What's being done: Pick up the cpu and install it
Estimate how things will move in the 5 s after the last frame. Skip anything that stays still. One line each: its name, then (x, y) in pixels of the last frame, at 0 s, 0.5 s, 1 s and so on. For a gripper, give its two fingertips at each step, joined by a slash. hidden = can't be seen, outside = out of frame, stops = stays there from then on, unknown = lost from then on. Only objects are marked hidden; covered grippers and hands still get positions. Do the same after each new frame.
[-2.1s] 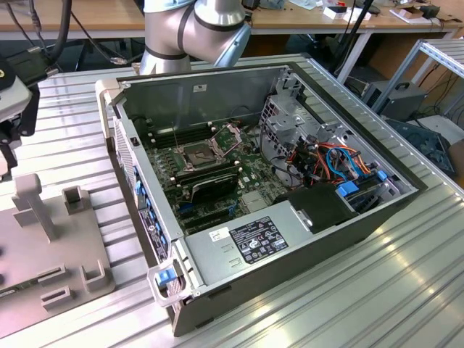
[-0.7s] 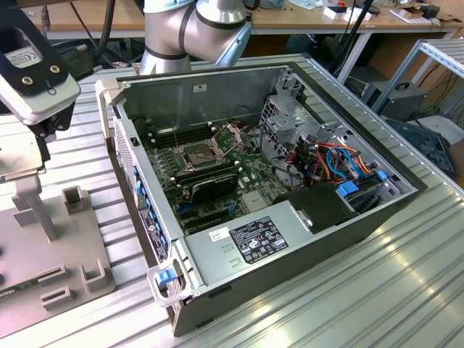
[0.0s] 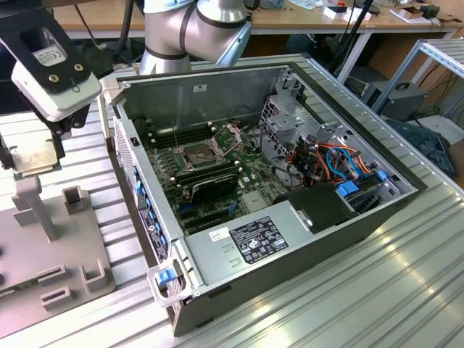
silver square CPU chip: (35, 158) (48, 156) (60, 154) (72, 151) (82, 149) (91, 148) (100, 146) (108, 145) (115, 143) (124, 141) (133, 140)
gripper: (59, 156)/(14, 165) (70, 153)/(27, 162) (81, 151)/(39, 160) (92, 149)/(52, 157) (101, 147)/(62, 155) (108, 146)/(70, 154) (119, 143)/(81, 151) (125, 142)/(89, 150) (132, 141)/(97, 148) (140, 139)/(106, 146) (149, 137)/(116, 144)

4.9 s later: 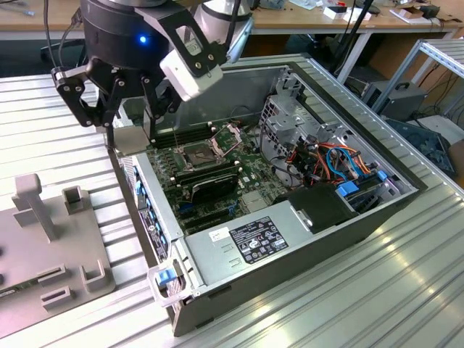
silver square CPU chip: (131, 140) (142, 138) (153, 136) (160, 135) (167, 134) (173, 133) (179, 131) (186, 130) (192, 129) (197, 128) (205, 126)
gripper: (147, 138)/(113, 145) (158, 135)/(125, 142) (166, 134)/(134, 140) (174, 132)/(143, 139) (180, 131)/(149, 137) (186, 130)/(156, 136) (191, 129)/(162, 135) (197, 127)/(169, 134) (203, 126)/(175, 132) (209, 125)/(182, 131) (216, 124)/(189, 129)

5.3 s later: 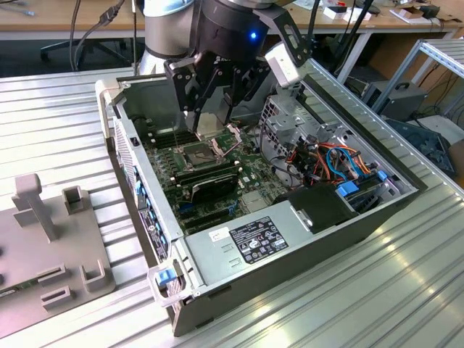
silver square CPU chip: (210, 125) (211, 125) (212, 125) (213, 125) (214, 124) (215, 123) (216, 123) (218, 122) (218, 121) (220, 120) (222, 118)
gripper: (220, 123)/(194, 129) (223, 122)/(197, 128) (223, 122)/(197, 128) (223, 122)/(197, 128) (224, 122)/(198, 128) (228, 121)/(202, 127) (229, 121)/(204, 126) (227, 119)/(202, 124) (227, 116)/(202, 121) (229, 117)/(205, 122) (231, 115)/(209, 120)

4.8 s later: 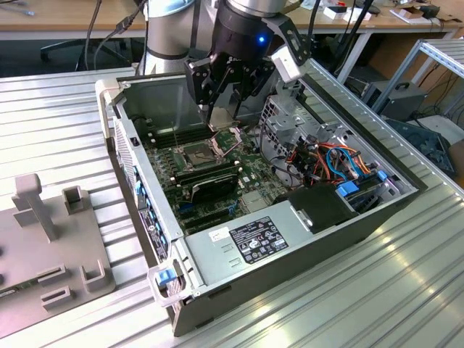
silver square CPU chip: (221, 119) (222, 117) (221, 115) (218, 115) (216, 117) (215, 120) (211, 124) stops
gripper: (230, 116)/(207, 120) (231, 114)/(209, 118) (230, 111)/(208, 116) (226, 111)/(206, 115) (224, 113)/(204, 117) (223, 116)/(203, 120) (220, 121)/(200, 125) stops

